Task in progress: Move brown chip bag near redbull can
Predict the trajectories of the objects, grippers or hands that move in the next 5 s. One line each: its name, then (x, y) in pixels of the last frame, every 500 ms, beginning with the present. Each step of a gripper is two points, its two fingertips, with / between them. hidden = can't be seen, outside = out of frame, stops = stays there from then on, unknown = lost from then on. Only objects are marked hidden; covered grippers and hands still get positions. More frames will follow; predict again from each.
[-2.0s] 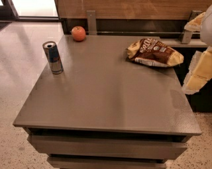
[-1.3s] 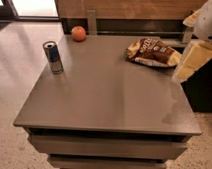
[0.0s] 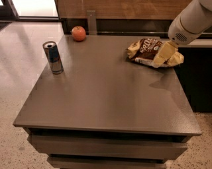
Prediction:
brown chip bag: (154, 53) (154, 53) (154, 53) (153, 53) (147, 53) (141, 49) (139, 36) (138, 35) (134, 32) (123, 29) (115, 28)
robot gripper with yellow fingers: (155, 66)/(171, 31) (155, 69)/(167, 39) (155, 70)/(164, 43) (158, 63)/(162, 48) (156, 58)/(159, 50) (153, 48)/(156, 41) (151, 35)/(155, 29) (149, 34)/(153, 28) (145, 31)/(149, 25) (133, 28)/(138, 23) (124, 27)/(129, 22)

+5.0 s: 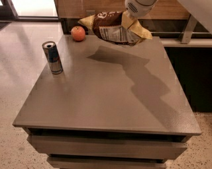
brown chip bag: (115, 28) (112, 30) (106, 32) (100, 31) (94, 34) (88, 38) (82, 43) (78, 47) (77, 49) stops
robot gripper with yellow fingers: (124, 27)/(129, 22) (120, 28)/(125, 23) (111, 29)/(117, 24) (104, 29)/(110, 24) (97, 32)/(103, 27) (89, 37)/(95, 32) (83, 42)/(89, 38) (79, 46)/(85, 42) (77, 49)/(83, 44) (73, 53)/(89, 41) (71, 54)/(94, 39)

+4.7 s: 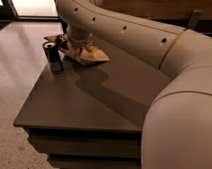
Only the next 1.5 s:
robot gripper with yellow fingers: (71, 54)/(91, 40) (71, 55)/(96, 38) (70, 55)/(102, 36) (70, 55)/(105, 35)

